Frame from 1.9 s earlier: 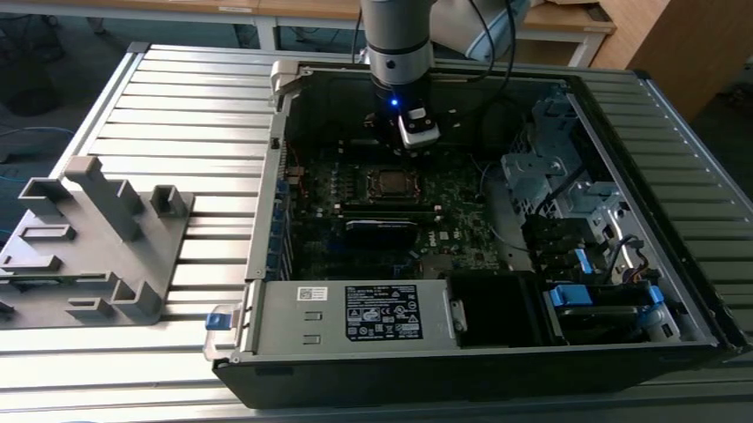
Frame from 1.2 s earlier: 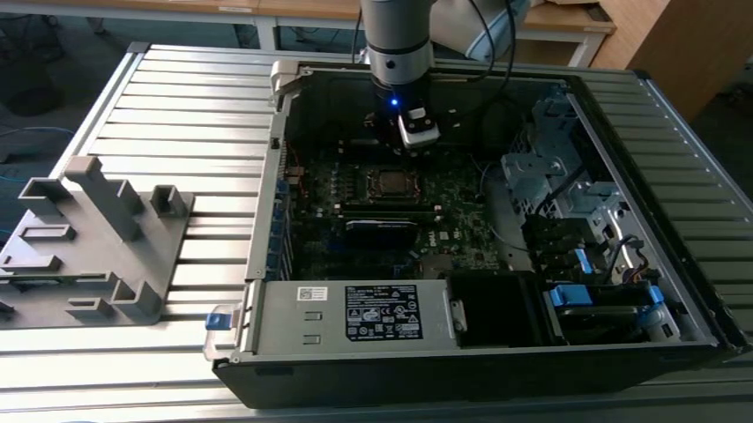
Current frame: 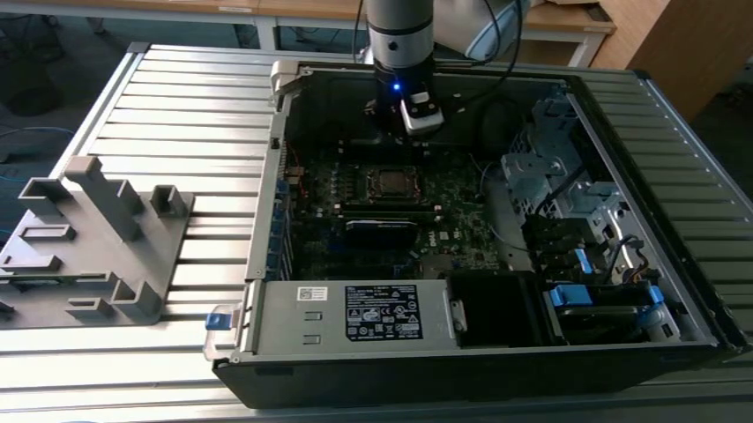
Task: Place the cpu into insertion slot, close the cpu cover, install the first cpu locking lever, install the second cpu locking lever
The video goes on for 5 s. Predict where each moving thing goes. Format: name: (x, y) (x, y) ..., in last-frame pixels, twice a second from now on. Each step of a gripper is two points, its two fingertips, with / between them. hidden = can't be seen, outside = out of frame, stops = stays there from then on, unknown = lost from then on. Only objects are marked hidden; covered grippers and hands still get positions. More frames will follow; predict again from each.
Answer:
gripper: (411, 154)/(410, 154) (411, 152)/(411, 152) (408, 152)/(407, 152) (399, 154)/(399, 154) (395, 154)/(395, 154) (395, 154)/(395, 154) (395, 155)/(395, 155) (396, 157)/(395, 157) (396, 161)/(396, 161) (397, 167)/(396, 167) (398, 172)/(397, 172)

